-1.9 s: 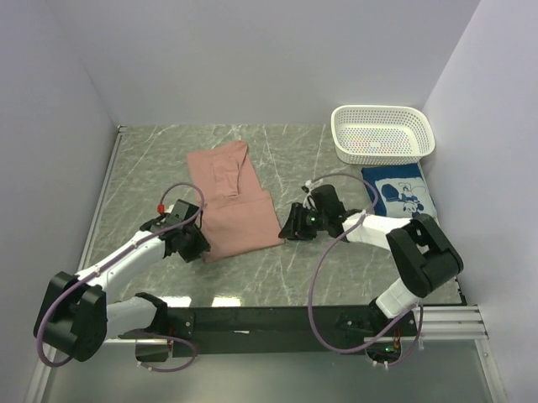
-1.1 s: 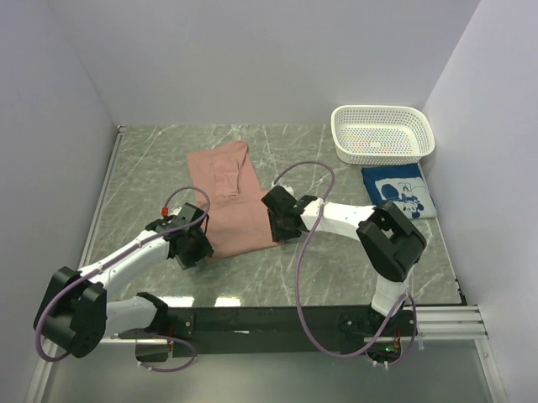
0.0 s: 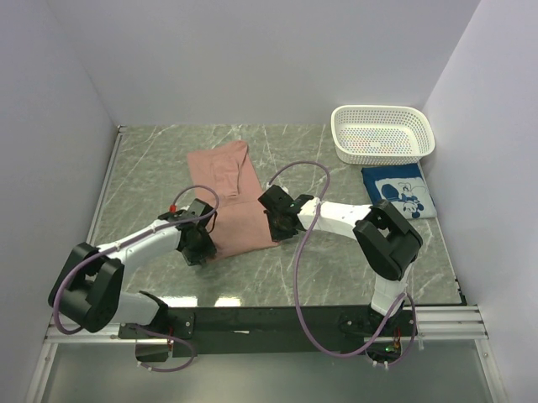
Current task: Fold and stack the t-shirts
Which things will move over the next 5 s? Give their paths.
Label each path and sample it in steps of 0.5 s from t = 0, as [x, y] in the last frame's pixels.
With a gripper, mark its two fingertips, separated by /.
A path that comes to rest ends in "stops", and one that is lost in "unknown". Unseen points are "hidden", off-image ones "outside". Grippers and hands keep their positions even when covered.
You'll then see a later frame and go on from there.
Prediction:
pink t-shirt with pixel print: [233, 204] [234, 204] [257, 239] [258, 227] [257, 214] [257, 209] stops
robot's left gripper: [200, 262]/[211, 256] [214, 258]/[214, 258] [219, 294]/[219, 294] [224, 258]/[224, 258] [215, 205]/[215, 205] [219, 185]/[219, 185] [210, 183]/[223, 176] [222, 180]/[231, 176] [226, 180]/[233, 175] [222, 172]/[229, 167] [230, 229]/[231, 228]
robot's right gripper: [277, 241]/[277, 241] [277, 241]/[277, 241] [306, 288]/[306, 288] [308, 252]/[308, 252] [296, 204]/[296, 204] [292, 181]/[292, 181] [291, 184]/[299, 184] [272, 177]/[278, 177] [275, 178]/[279, 181] [270, 175]/[273, 177] [256, 231]/[259, 233]

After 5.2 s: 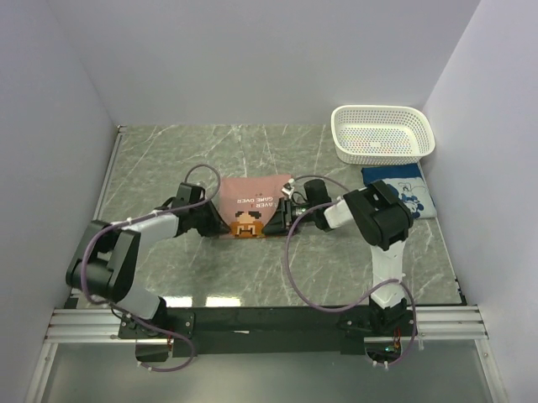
pink t-shirt with pixel print: [257, 207] [257, 207] [257, 207] [257, 207] [257, 207] [257, 208] [275, 209] [316, 204] [363, 195] [385, 191] [394, 191]
robot's left gripper: [227, 230]/[229, 229] [228, 210]/[237, 209] [281, 226]/[288, 232] [286, 230]/[290, 234] [284, 232]/[284, 232] [285, 225]/[285, 225] [275, 221]/[286, 226] [185, 181]/[215, 177] [163, 201]/[190, 191] stops
robot's right gripper: [263, 231]/[265, 233] [288, 206]/[301, 209] [319, 206]/[339, 214] [317, 208]/[336, 216] [294, 212]/[310, 219] [268, 216]/[278, 220] [286, 218]/[287, 218] [332, 204]/[334, 204] [376, 190]/[377, 190] [409, 180]/[411, 180] [419, 190]/[421, 190]

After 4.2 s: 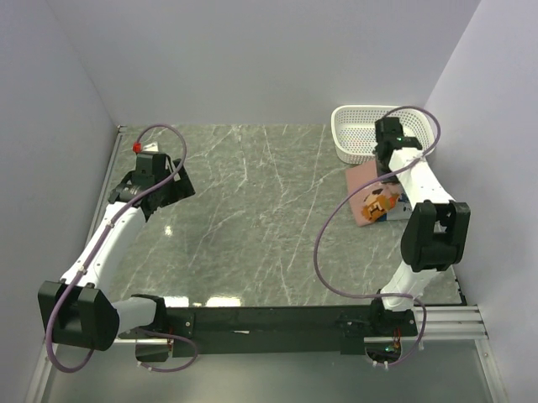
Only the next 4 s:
pink t-shirt with pixel print: [378, 191] [388, 191] [397, 191] [406, 191] stops
robot's left gripper: [163, 200]/[190, 190] [164, 200]/[190, 189] [166, 203]/[192, 193] [167, 205]/[192, 195] [167, 205]/[192, 195] [165, 203]/[191, 193] [134, 203]/[162, 187] [104, 233]/[128, 212] [103, 234]/[126, 214]
robot's right gripper: [392, 183]/[394, 183] [416, 184]/[418, 184] [419, 195]/[420, 195] [424, 195]/[432, 196] [433, 191]/[455, 194] [439, 176]/[461, 190] [427, 177]/[451, 199] [419, 216]/[444, 232] [414, 219]/[441, 233]

